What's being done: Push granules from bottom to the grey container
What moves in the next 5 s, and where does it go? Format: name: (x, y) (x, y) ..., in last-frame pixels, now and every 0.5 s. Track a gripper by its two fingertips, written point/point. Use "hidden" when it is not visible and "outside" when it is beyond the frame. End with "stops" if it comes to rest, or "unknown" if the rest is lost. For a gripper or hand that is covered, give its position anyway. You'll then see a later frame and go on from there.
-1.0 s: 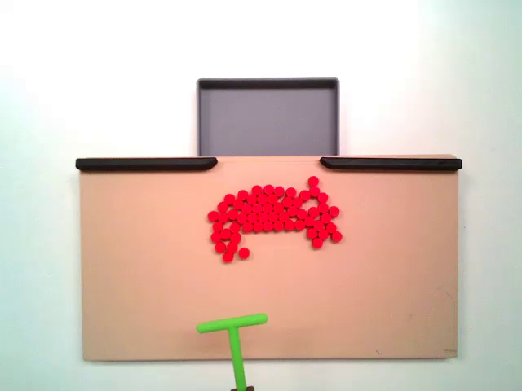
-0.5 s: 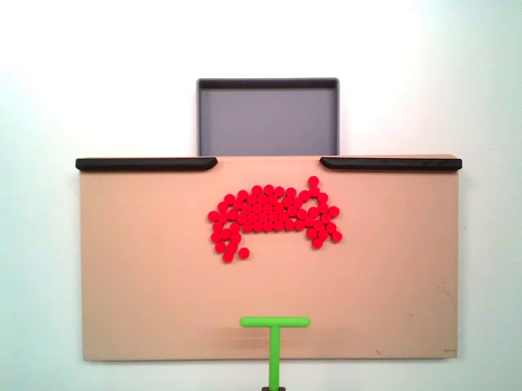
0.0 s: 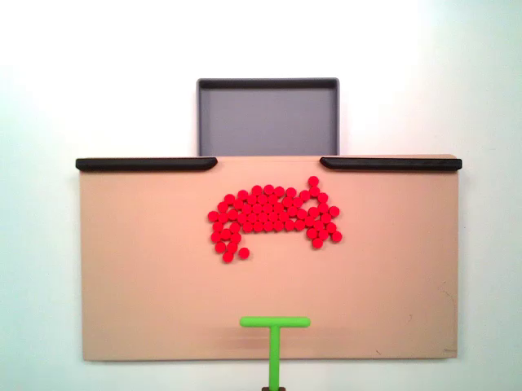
green T-shaped pusher with brown handle: (274, 368) (266, 368) (264, 367) (262, 367) (258, 367) (245, 349) (234, 332) (231, 317) (230, 303) (233, 292) (237, 281)
black robot gripper: outside outside outside outside outside (228, 378)/(263, 379) (218, 358)/(250, 358) (215, 342)/(247, 343) (213, 328)/(246, 329) (216, 317)/(249, 318) (219, 306)/(252, 308)

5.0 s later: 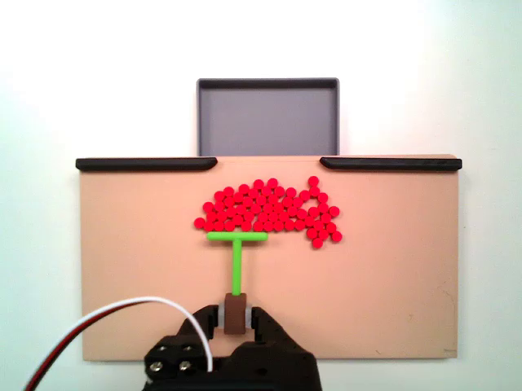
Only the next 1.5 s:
green T-shaped pusher with brown handle: (237, 281) (246, 320) (255, 359) (261, 383)

